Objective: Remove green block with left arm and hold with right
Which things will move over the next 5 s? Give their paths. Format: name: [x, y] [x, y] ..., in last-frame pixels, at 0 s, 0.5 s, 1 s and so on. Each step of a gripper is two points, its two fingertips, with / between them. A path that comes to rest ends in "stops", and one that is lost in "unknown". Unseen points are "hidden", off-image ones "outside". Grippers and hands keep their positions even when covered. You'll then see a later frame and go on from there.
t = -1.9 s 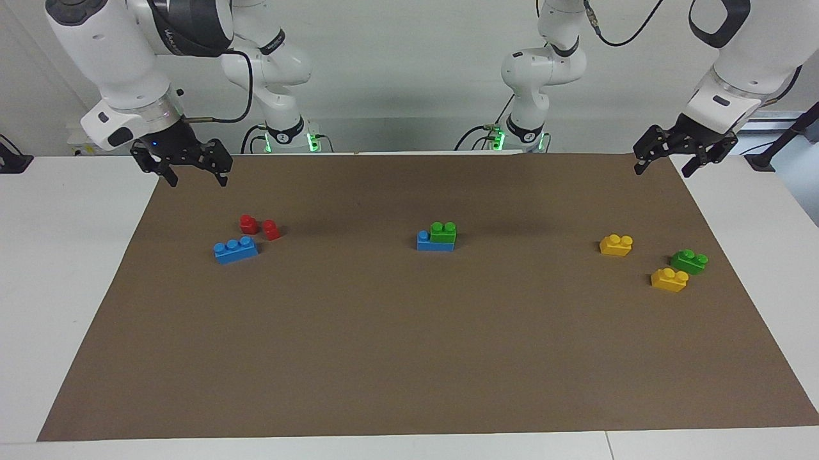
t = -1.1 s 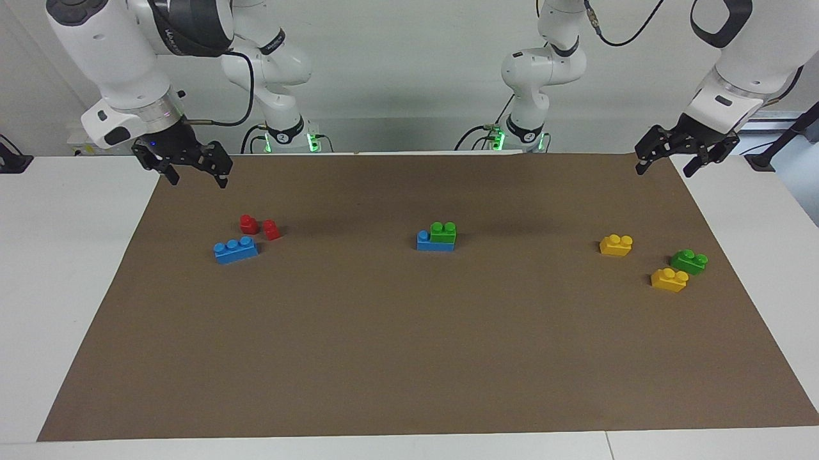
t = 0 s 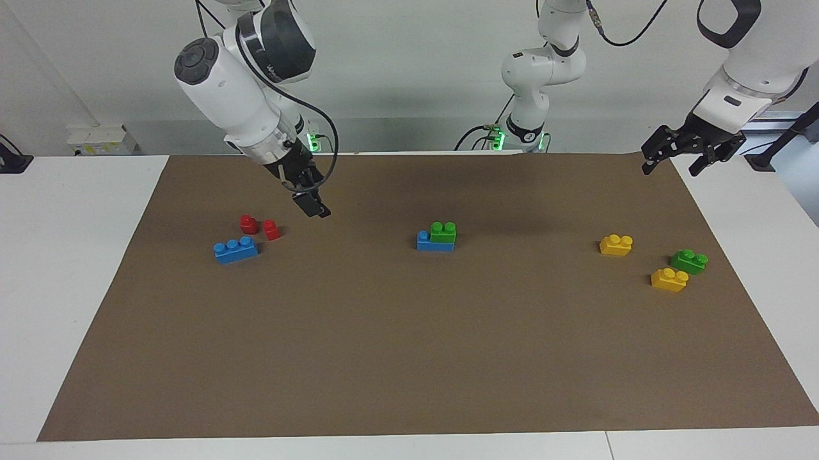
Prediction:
robot's left gripper: [649, 171]/[693, 171] [645, 172]/[688, 171] [618, 174]/[656, 166] [582, 180]/[611, 161] [551, 191]/[566, 166] [515, 201]/[518, 174] [473, 222]/[469, 194] [454, 235]/[446, 208] [456, 237]/[447, 211] [452, 240]/[443, 214] [448, 239]/[445, 229]
robot's right gripper: [320, 182]/[326, 214] [368, 198]/[371, 229] [395, 211]/[397, 239] [405, 213]/[408, 241] [414, 221]/[418, 247] [418, 224]/[421, 250] [421, 230]/[422, 250] [425, 235]/[426, 245] stops

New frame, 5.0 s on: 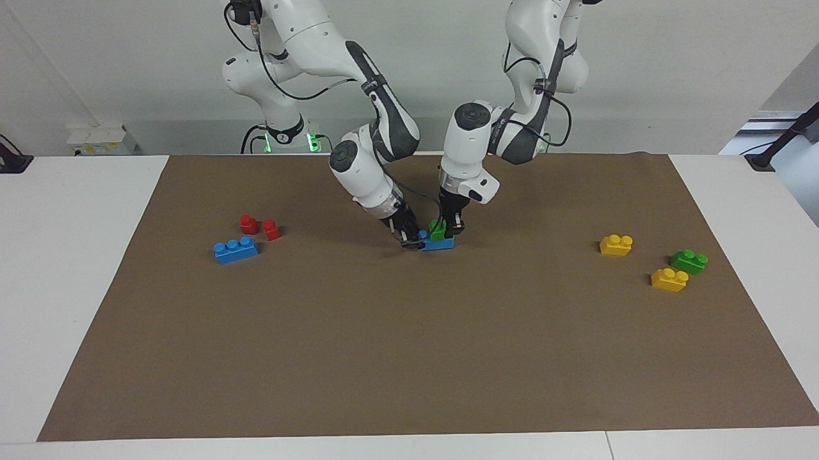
green block: [440, 230] [442, 227] [467, 226] [518, 233] [575, 239] [603, 259] [611, 274] [611, 281] stops
long blue block: [434, 240] [432, 242] [422, 242] [371, 246] [285, 261] [269, 275] stops
robot's left gripper: [448, 239]/[445, 229] [447, 237]/[444, 228] [474, 231]/[469, 221] [531, 242]/[528, 231] [588, 249]/[586, 238] [615, 268]/[614, 258] [624, 283]/[623, 273] [621, 290]/[621, 281] [625, 299]/[625, 272] [644, 287]/[647, 259] [640, 253]/[661, 230]
robot's right gripper: [421, 238]/[423, 247] [419, 240]/[420, 249] [417, 238]/[419, 248] [353, 244]/[354, 256] [263, 260]/[262, 273] [254, 272]/[254, 284] [258, 279]/[257, 290] [258, 264]/[258, 289] [223, 216]/[227, 248] [202, 168]/[225, 189] [175, 173]/[218, 179]

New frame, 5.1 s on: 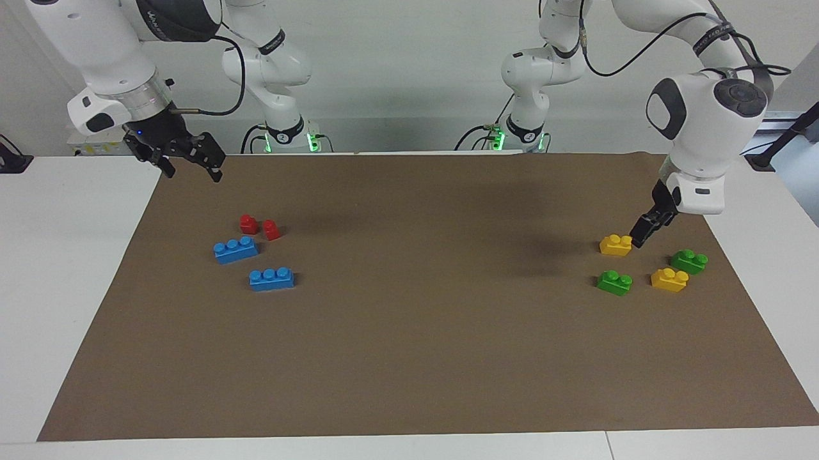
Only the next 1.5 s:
robot's left gripper: [639, 243]/[665, 223] [634, 185]/[672, 176] [631, 162]/[669, 156] [628, 155]/[669, 155]

